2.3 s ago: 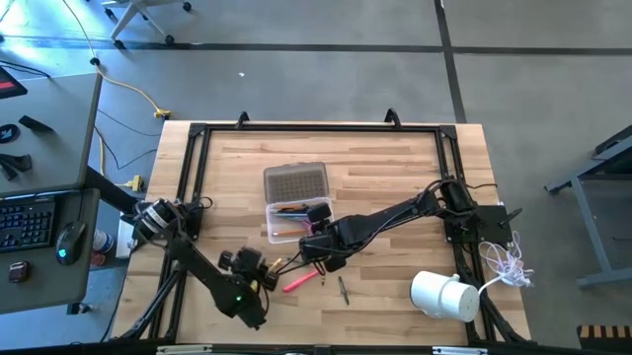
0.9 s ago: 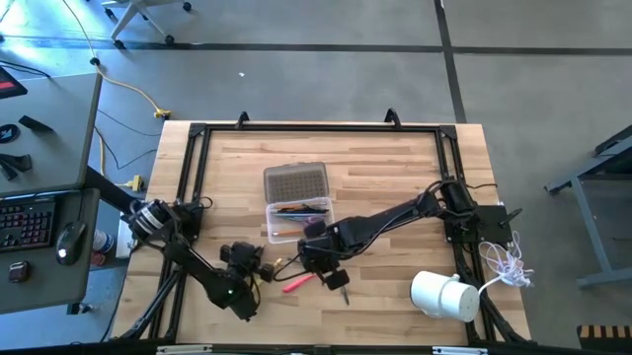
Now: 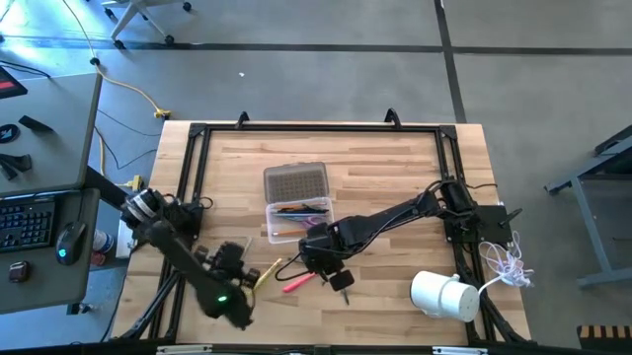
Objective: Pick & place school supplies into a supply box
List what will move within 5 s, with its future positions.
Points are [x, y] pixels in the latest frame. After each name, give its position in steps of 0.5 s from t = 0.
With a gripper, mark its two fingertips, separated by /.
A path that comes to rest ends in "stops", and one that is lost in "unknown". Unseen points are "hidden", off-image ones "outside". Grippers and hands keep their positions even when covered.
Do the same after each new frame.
pale green pen: [241, 257] [234, 261] [222, 266] hidden hidden hidden hidden hidden hidden hidden hidden
robot's left gripper: [231, 253]/[236, 255] [232, 286]/[235, 289] [226, 285]/[230, 287] [234, 265]/[238, 268] [244, 256]/[249, 259] [252, 248]/[256, 251] [255, 241]/[259, 244] stops
robot's right gripper: [324, 268]/[321, 262] [321, 269]/[318, 263] [320, 272]/[317, 266] [308, 275]/[305, 269] [301, 266]/[300, 260] [301, 264]/[301, 258] [301, 264]/[300, 257] [302, 264]/[302, 258] [303, 262]/[302, 261] [300, 215]/[300, 215] [310, 218]/[311, 215]

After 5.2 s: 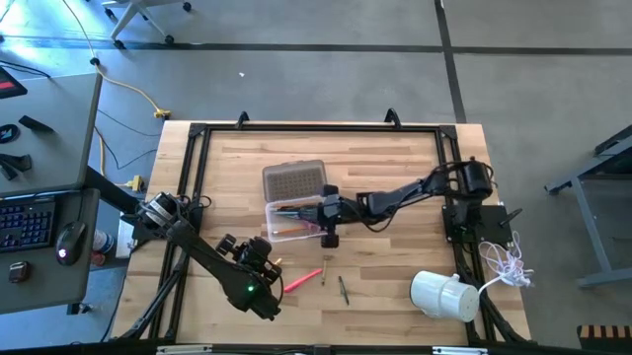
short dark green pencil: [344, 290] [344, 290] [344, 290] [344, 290] [343, 290] [343, 290] [343, 290] [342, 290] hidden [315, 232] [313, 223]
robot's right gripper: [309, 222]/[309, 218] [337, 270]/[334, 266] [352, 299]/[345, 295] [349, 300]/[340, 295] [349, 297]/[341, 293] [346, 295]/[342, 293] [342, 294]/[341, 293] [343, 293]/[341, 292] [326, 274]/[326, 274] [307, 234]/[307, 234] [312, 229]/[311, 228]

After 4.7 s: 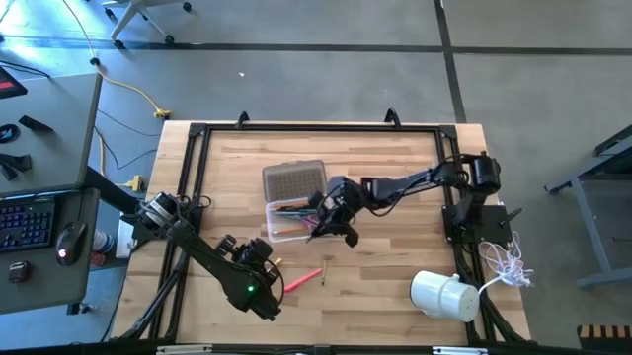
pink pen: [302, 280] [302, 280] [302, 280] [302, 280] [302, 280] [296, 266] [289, 248] stops
short dark green pencil: [315, 232] [312, 220] [308, 214] [308, 213] [308, 213] [310, 213] [312, 212] hidden hidden hidden [314, 212]
short olive yellow pencil: [324, 271] [324, 271] [324, 271] [324, 271] [324, 271] [326, 270] [329, 269] hidden [302, 222] stops
robot's right gripper: [313, 235]/[312, 235] [309, 223]/[308, 222] [307, 217]/[306, 215] [314, 254]/[308, 247] [326, 277]/[318, 270] [331, 274]/[325, 269] [329, 273]/[328, 272] [301, 225]/[301, 224] [307, 220]/[305, 214] [302, 254]/[300, 242] [293, 267]/[293, 256]

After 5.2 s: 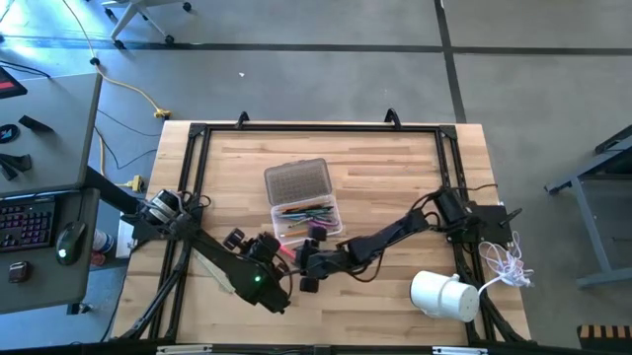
pink pen: [288, 252] [292, 253] [294, 256] [294, 241] [296, 217] stops
robot's left gripper: [260, 239]/[265, 243] [259, 240]/[264, 244] [260, 240]/[264, 244] [259, 241]/[263, 244] [259, 241]/[262, 245] [259, 241]/[263, 245] [249, 253]/[253, 256] [217, 286]/[220, 290] [199, 277]/[200, 290] [205, 267]/[204, 279] [210, 265]/[207, 277]
robot's right gripper: [291, 262]/[293, 251] [294, 260]/[296, 251] [295, 259]/[295, 259] [300, 246]/[300, 245] [304, 218]/[304, 217] [299, 228]/[298, 221] [289, 262]/[286, 250] [289, 270]/[285, 257] [292, 279]/[288, 267] stops

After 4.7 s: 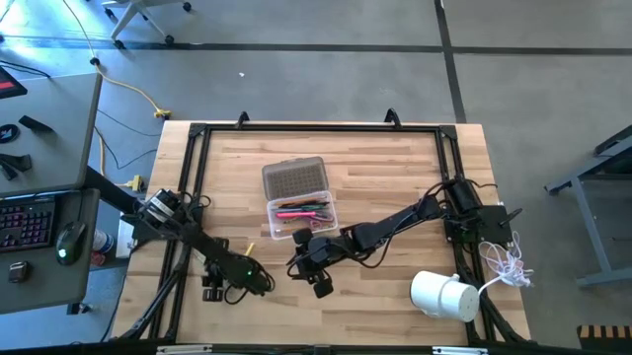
pale green pen: [214, 273] [212, 270] hidden hidden hidden hidden hidden hidden hidden hidden [299, 222]
yellow pen: [242, 262] [242, 262] [258, 241] stops
robot's left gripper: [205, 265]/[203, 277] [212, 265]/[208, 276] [214, 272]/[214, 272] [264, 291]/[264, 291] [285, 288]/[285, 293] [265, 271]/[265, 274] [264, 269]/[264, 272] [263, 269]/[264, 272] [262, 268]/[262, 271] [261, 267]/[261, 270] [255, 258]/[256, 261]
robot's right gripper: [293, 279]/[288, 267] [293, 279]/[288, 267] [295, 281]/[290, 270] [307, 294]/[302, 284] [300, 289]/[295, 279] [292, 284]/[288, 274] [295, 283]/[292, 277] [293, 280]/[293, 280] [305, 228]/[305, 228] [303, 219]/[303, 216] [297, 234]/[295, 224]

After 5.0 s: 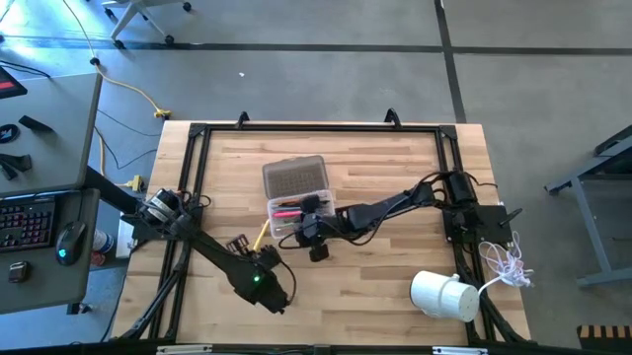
robot's left gripper: [255, 258]/[256, 261] [234, 245]/[236, 247] [234, 238]/[237, 240] [243, 233]/[253, 240] [253, 241]/[261, 248] [256, 236]/[264, 243] [253, 233]/[261, 239] [254, 236]/[261, 241] [258, 237]/[260, 238] [261, 237]/[262, 238] [256, 239]/[261, 242]
robot's right gripper: [297, 234]/[295, 224] [300, 230]/[298, 220] [298, 233]/[297, 223] [297, 236]/[295, 226] [295, 236]/[294, 226] [295, 238]/[294, 229] [295, 238]/[294, 229] [295, 238]/[294, 229] [294, 239]/[293, 230] [295, 257]/[294, 247] [288, 272]/[285, 263]

